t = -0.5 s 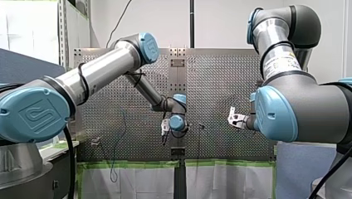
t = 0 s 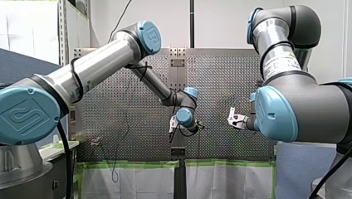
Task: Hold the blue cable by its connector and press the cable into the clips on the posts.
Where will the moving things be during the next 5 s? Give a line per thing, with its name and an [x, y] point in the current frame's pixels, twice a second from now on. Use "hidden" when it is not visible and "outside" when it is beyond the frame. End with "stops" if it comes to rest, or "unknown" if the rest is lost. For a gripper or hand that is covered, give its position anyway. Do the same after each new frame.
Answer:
blue cable: [153, 123] [154, 123] [155, 122] [155, 122] [155, 122] [155, 122] [155, 122] [155, 121] [156, 119] [157, 117] [158, 115]
robot's left gripper: [196, 128] [199, 133] [204, 125] [205, 125] [204, 125] [202, 126] [202, 128] [198, 125] [191, 112] [185, 103] [178, 98]
robot's right gripper: [234, 124] [234, 124] [234, 124] [235, 124] [235, 124] [235, 124] [235, 124] [236, 124] [238, 125] [240, 126] [242, 124]

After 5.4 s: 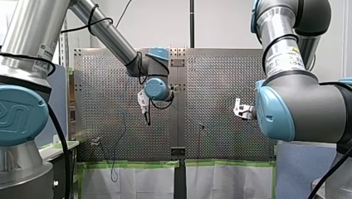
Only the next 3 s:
robot's left gripper: [170, 94] [163, 92] [156, 91] stops
robot's right gripper: [243, 116] [240, 102] stops

